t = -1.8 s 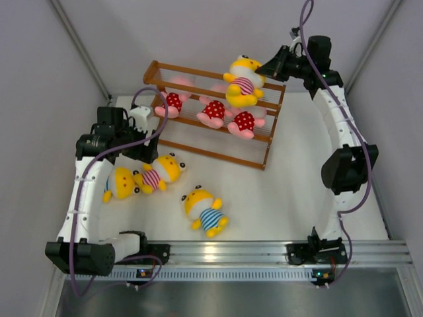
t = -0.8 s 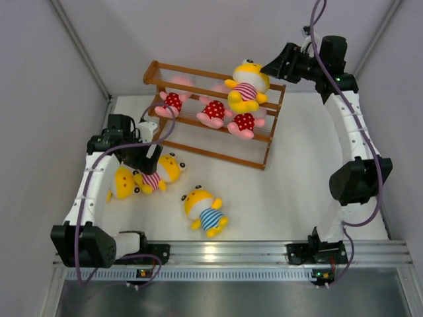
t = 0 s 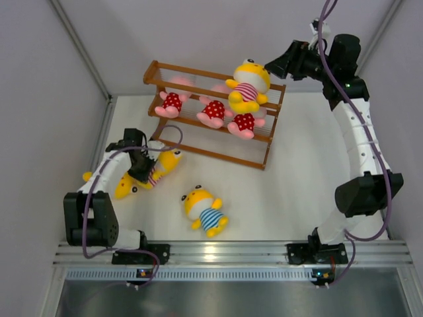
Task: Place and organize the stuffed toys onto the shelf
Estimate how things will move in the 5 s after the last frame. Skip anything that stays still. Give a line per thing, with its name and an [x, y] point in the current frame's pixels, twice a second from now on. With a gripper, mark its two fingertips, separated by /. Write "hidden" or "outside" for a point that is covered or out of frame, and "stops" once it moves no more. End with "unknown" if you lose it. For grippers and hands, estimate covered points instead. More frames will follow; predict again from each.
yellow frog plush with red stripes: [159, 169] [143, 94] [174, 70] [184, 70] [178, 79] [173, 84] [173, 85] [178, 65] [179, 63] [182, 58] [176, 45]
robot's left gripper: [145, 181]/[146, 182] [126, 130]/[127, 130] [164, 89]/[165, 90] [164, 91]/[165, 91] [161, 103]/[161, 103] [161, 111]/[162, 111] [143, 102]/[165, 119] [135, 97]/[160, 116] [159, 91]/[166, 95] [161, 83]/[162, 83] [158, 67]/[159, 68]
robot's right gripper: [265, 67]/[278, 66] [275, 71]/[290, 68] [277, 88]/[293, 86] [278, 93]/[294, 92] [215, 65]/[231, 53] [177, 83]/[186, 78] [184, 76]/[184, 76] [196, 55]/[197, 55] [197, 55]/[197, 55] [196, 53]/[201, 54] [220, 52]/[236, 54]

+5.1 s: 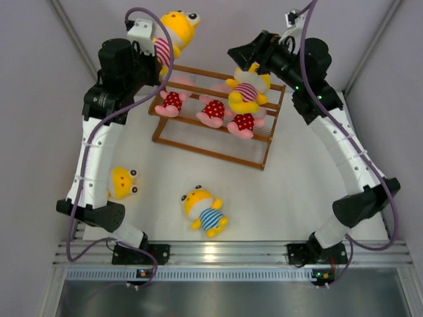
yellow frog plush with red stripes: [172, 40] [181, 57] [185, 60] [188, 65] stops
yellow frog plush with blue stripes: [205, 211] [205, 211] [205, 211] [205, 211] [205, 211] [205, 211] [205, 211] [205, 211] [205, 211] [216, 179] [228, 158]
robot's left gripper: [159, 65]/[160, 65] [170, 77]/[171, 77] [175, 80]/[176, 80] [173, 80]/[184, 81] [160, 74]/[183, 78] [107, 113]/[137, 118] [109, 173]/[135, 176] [110, 177]/[135, 181] stops
robot's right gripper: [229, 51]/[247, 51] [253, 64]/[275, 62] [261, 73]/[286, 73] [262, 74]/[287, 73] [263, 81]/[288, 77] [244, 145]/[260, 125] [234, 206]/[244, 187] [226, 224]/[230, 207] [220, 223]/[222, 216] [224, 197]/[225, 197] [232, 176]/[233, 176]

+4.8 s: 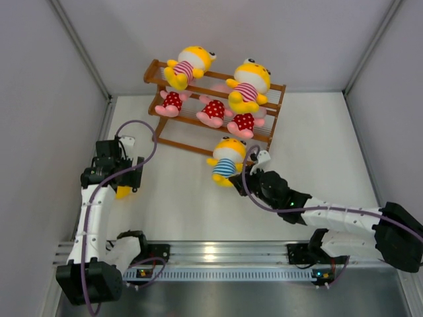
yellow frog plush with blue stripes: [227, 160] [230, 152] [233, 144] stops
yellow frog plush with blue stripes: [111, 184] [111, 184] [111, 184] [111, 184] [111, 184] [111, 184] [111, 184] [113, 183] [128, 177] [151, 162] [153, 151]
robot's left gripper: [111, 177]/[136, 181] [112, 177]/[136, 181] [112, 177]/[136, 181] [112, 177]/[136, 181] [106, 169]/[130, 175] [77, 179]/[96, 184] [74, 192]/[90, 201] [83, 192]/[92, 200] [101, 191]/[101, 191] [136, 172]/[136, 172] [152, 160]/[152, 160]
robot's right gripper: [231, 176]/[232, 176] [234, 168]/[235, 168] [232, 158]/[233, 158] [231, 154]/[240, 153] [231, 151]/[247, 148] [229, 156]/[243, 150] [227, 164]/[241, 157] [229, 164]/[242, 156] [232, 167]/[245, 160] [233, 166]/[247, 159] [236, 165]/[249, 158]

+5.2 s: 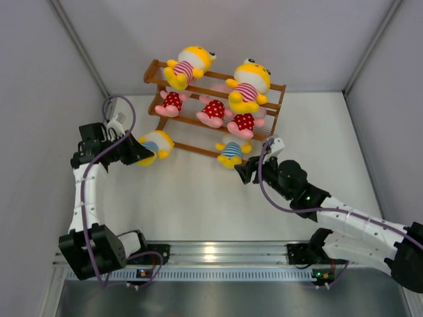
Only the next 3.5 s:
yellow frog plush with blue stripes: [153, 147] [163, 141] [178, 137] [184, 131] stops
robot's left gripper: [154, 154]/[154, 154] [163, 146]/[163, 146] [180, 146]/[180, 146] [183, 144]/[183, 144] [181, 147]/[188, 146] [171, 144]/[185, 146] [136, 157]/[156, 162] [111, 188]/[135, 189]
robot's right gripper: [236, 165]/[249, 158] [234, 165]/[248, 158] [235, 165]/[250, 158] [238, 165]/[252, 158] [240, 166]/[256, 159] [241, 169]/[260, 162] [276, 165]/[301, 167] [304, 168]/[326, 178]

